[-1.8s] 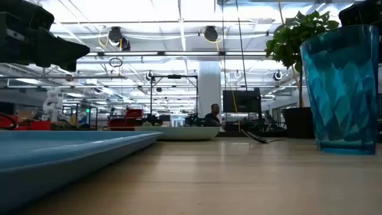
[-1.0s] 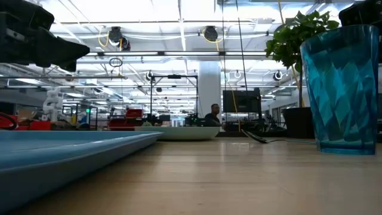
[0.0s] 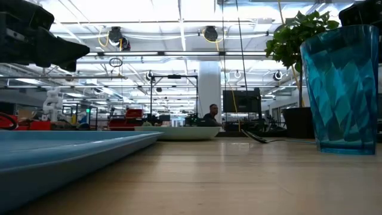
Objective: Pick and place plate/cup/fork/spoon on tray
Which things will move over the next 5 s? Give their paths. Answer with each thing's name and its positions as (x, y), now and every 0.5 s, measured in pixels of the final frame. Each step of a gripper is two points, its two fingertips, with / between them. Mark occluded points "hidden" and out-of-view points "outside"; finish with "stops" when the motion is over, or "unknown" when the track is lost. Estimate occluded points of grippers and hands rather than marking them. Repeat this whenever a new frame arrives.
blue translucent cup: (341, 90) (341, 90) (341, 90) (341, 90) (341, 90) (341, 90) (341, 90) (341, 90) (341, 90) (341, 90) (330, 85)
robot's left gripper: (89, 50)/(87, 49) (89, 50)/(87, 49) (89, 50)/(87, 49) (89, 50)/(87, 49) (89, 50)/(87, 49) (89, 50)/(87, 49) (89, 45)/(87, 43) (89, 2)/(87, 0) outside outside outside
robot's right gripper: (296, 57)/(296, 57) (296, 57)/(296, 57) (296, 57)/(296, 57) (296, 51)/(296, 51) (297, 33)/(297, 33) outside outside outside (347, 14)/(332, 27) (349, 33)/(333, 43) (340, 49)/(338, 50)

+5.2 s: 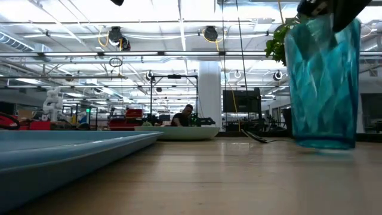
blue translucent cup: (323, 82) (276, 67) (236, 59) (229, 72) (233, 75) (237, 79) (242, 79) (246, 79) (229, 71) (182, 51) (137, 35)
robot's left gripper: outside outside outside outside (232, 18)/(228, 25) (234, 26)/(230, 34) (230, 32)/(228, 35) (227, 38)/(226, 39) (213, 34)/(213, 35) (156, 2)/(156, 2) outside
robot's right gripper: (332, 37)/(331, 38) (287, 24)/(287, 24) (255, 35)/(255, 35) (247, 45)/(247, 45) (255, 44)/(255, 44) (259, 45)/(258, 45) (255, 40)/(253, 40) (249, 25)/(236, 27) outside outside outside

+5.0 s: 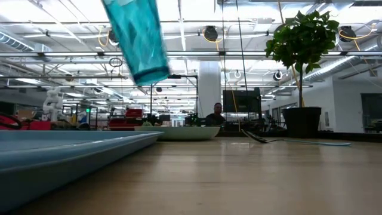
blue translucent cup: (138, 33) (122, 67) (125, 98) (130, 99) stops
pale green plate: (177, 133) (177, 133) (177, 133) (177, 133) (177, 133) (177, 133) (177, 133) (177, 133) (177, 133) (183, 132) (201, 95)
robot's left gripper: outside (109, 33)/(109, 33) (121, 65)/(121, 65) (125, 66)/(125, 66) (127, 63)/(126, 62) (132, 64)/(128, 63) (129, 34)/(128, 29) (132, 22)/(130, 19) (129, 40)/(128, 39) (130, 39)/(129, 37) (141, 18)/(140, 15)
robot's right gripper: outside outside outside outside outside outside (243, 29)/(240, 31) (203, 96)/(204, 95) (186, 123)/(185, 119) (192, 130)/(191, 129) (199, 87)/(199, 87)

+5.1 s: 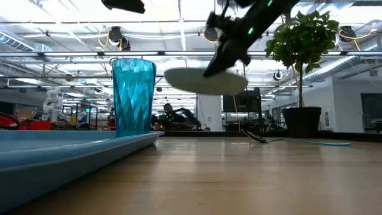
pale green plate: (206, 81) (222, 33) (228, 15) (223, 4) (206, 3) (182, 1) (145, 4) (69, 21) (58, 55) (48, 88) (42, 119)
robot's left gripper: (143, 9)/(142, 5) outside outside outside outside outside outside outside outside outside outside
robot's right gripper: (204, 72)/(204, 72) (234, 21)/(234, 21) outside outside outside outside outside outside outside stops

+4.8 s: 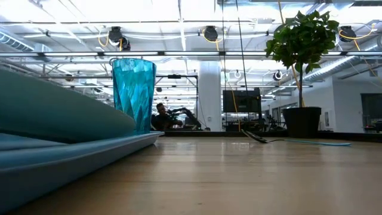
pale green plate: (42, 109) (42, 134) stops
iridescent metal fork: hidden hidden hidden hidden hidden hidden (349, 168) (315, 139) (257, 91) (200, 44) (180, 26)
robot's left gripper: outside outside (9, 66)/outside (95, 4)/outside outside outside outside outside outside (194, 42)/(199, 38) (193, 46)/(194, 44)
robot's right gripper: outside outside outside outside/(293, 20) outside/(360, 103) outside outside (319, 137)/(318, 137) (218, 71)/(218, 71) (199, 52)/(199, 53) (199, 51)/(199, 51)

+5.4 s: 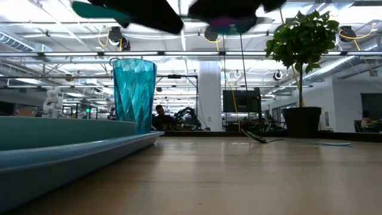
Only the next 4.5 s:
iridescent metal fork: (172, 19) hidden hidden hidden (5, 142) hidden hidden hidden hidden (15, 144)
robot's left gripper: (184, 35)/(184, 35) (54, 38)/(51, 37) outside outside outside outside outside outside outside outside
robot's right gripper: (193, 30)/(193, 33) outside outside outside outside outside stops

